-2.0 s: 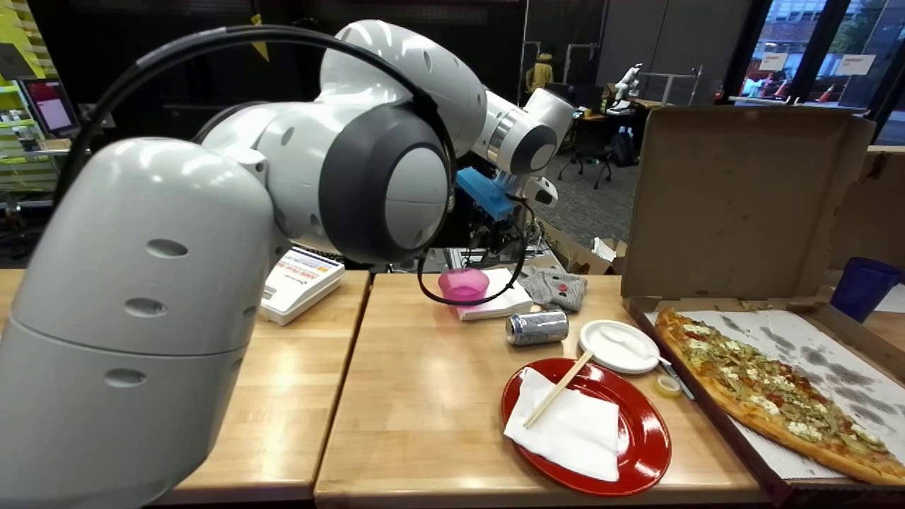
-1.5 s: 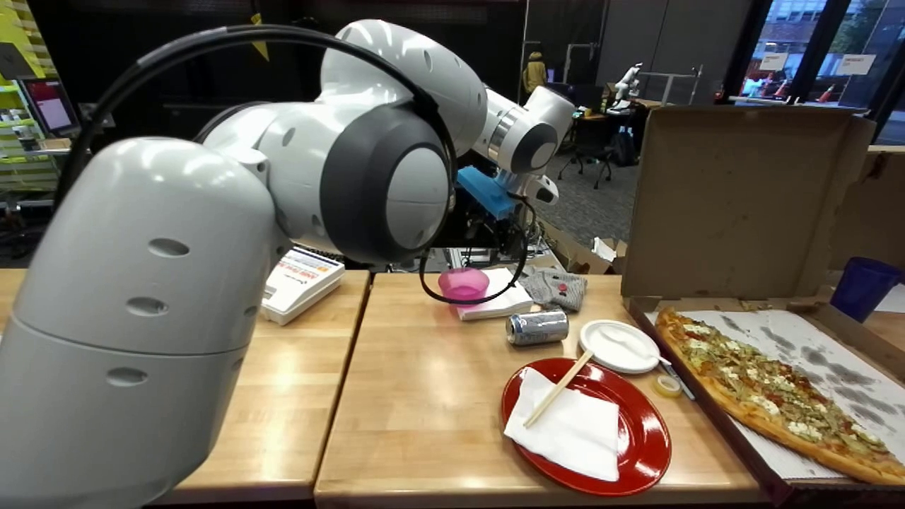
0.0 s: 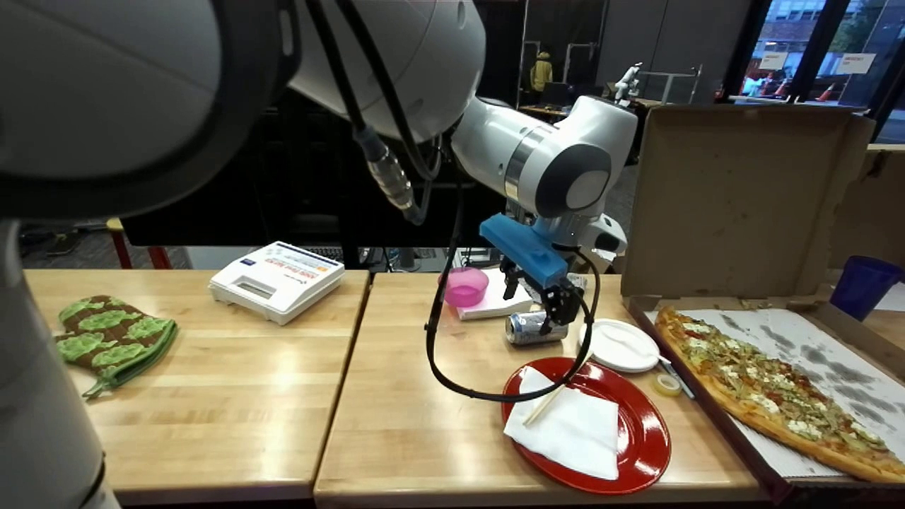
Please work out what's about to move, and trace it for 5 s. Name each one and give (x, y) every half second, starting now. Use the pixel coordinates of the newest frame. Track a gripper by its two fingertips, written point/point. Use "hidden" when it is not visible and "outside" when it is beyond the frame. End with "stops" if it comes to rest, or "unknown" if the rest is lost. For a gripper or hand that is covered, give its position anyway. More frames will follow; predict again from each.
gripper: (542, 333)/(508, 301) (488, 339)/(457, 305) (506, 347)/(474, 311) (548, 364)/(519, 327) (595, 381)/(558, 347) (600, 381)/(561, 348) (631, 376)/(585, 349) (631, 379)/(580, 357) (627, 365)/(575, 348) (607, 358)/(557, 346) (601, 377)/(552, 363)

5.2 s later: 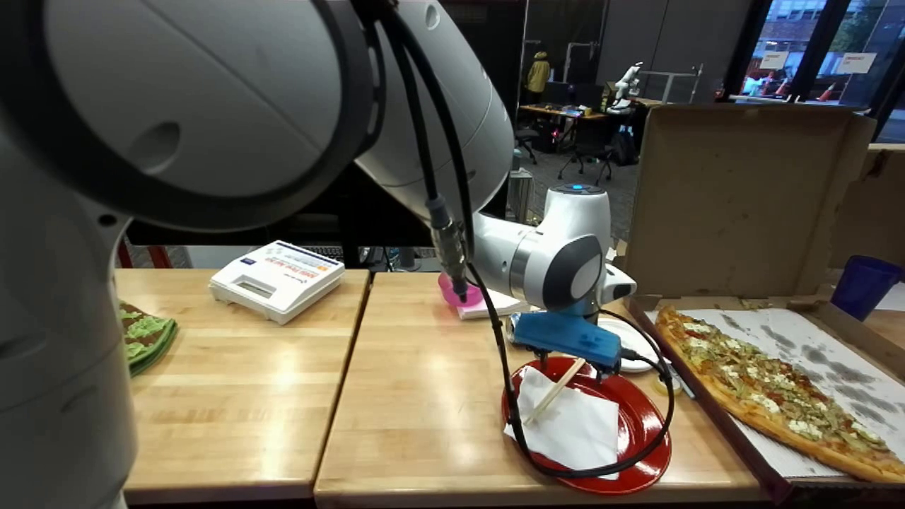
wooden chopsticks: (559, 389) (559, 389) (559, 389) (559, 389) (561, 392) (562, 394) (564, 393) (571, 390) (567, 396) (577, 402) (546, 404)
gripper: (596, 385)/(546, 370) (586, 393)/(536, 378) (588, 392)/(539, 375) (590, 393)/(543, 378) (587, 396)/(546, 381) (572, 394)/(560, 390) (571, 392)/(563, 389) (578, 389)/(569, 386) (574, 388)/(566, 386) (583, 390)/(574, 390) (576, 385)/(567, 386)

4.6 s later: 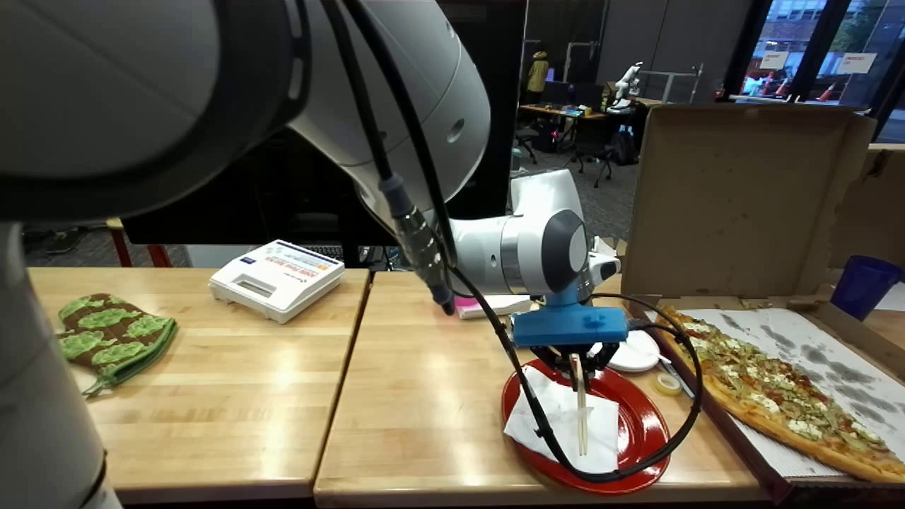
wooden chopsticks: (580, 403) (537, 404) (495, 406) (481, 407) (470, 408) (461, 409) stops
red plate: (587, 426) (587, 426) (587, 426) (587, 426) (587, 426) (587, 426) (587, 426) (587, 426) (595, 428) (603, 430) (612, 433)
gripper: (587, 389)/(578, 389) (564, 385)/(555, 386) (505, 387)/(497, 388) (477, 392)/(470, 393) (469, 390)/(460, 392) (481, 386)/(447, 391) (502, 374)/(454, 377) (528, 378)/(479, 374) (547, 398)/(498, 390) (553, 405)/(512, 396) (540, 401)/(526, 398)

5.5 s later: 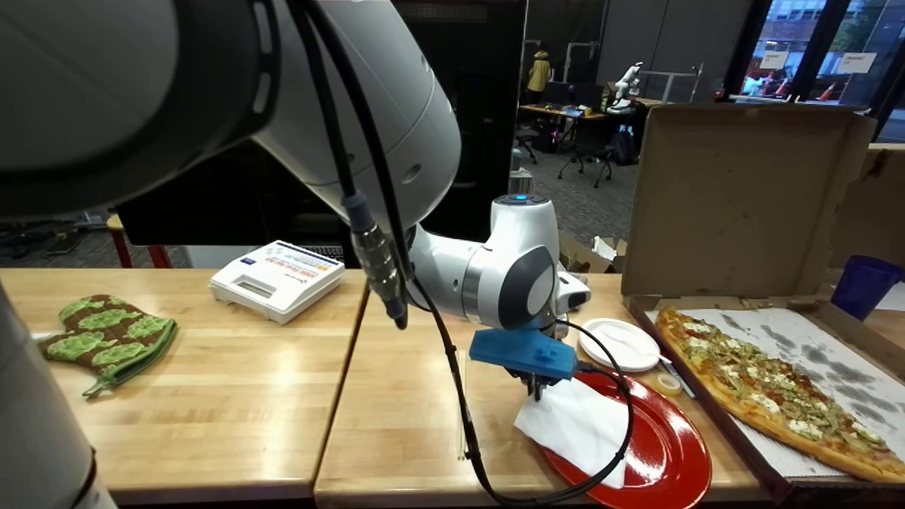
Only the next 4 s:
white paper napkin: (575, 427) (573, 425) (563, 411) (534, 395) (504, 386) (480, 385) (471, 387) stops
gripper: (538, 396)/(534, 395) (536, 393)/(535, 393) (530, 378)/(529, 378) (508, 360)/(508, 360) (473, 355)/(472, 355) (452, 355)/(451, 356) (441, 356)/(436, 358) (451, 348)/(421, 360) (485, 336)/(438, 346)

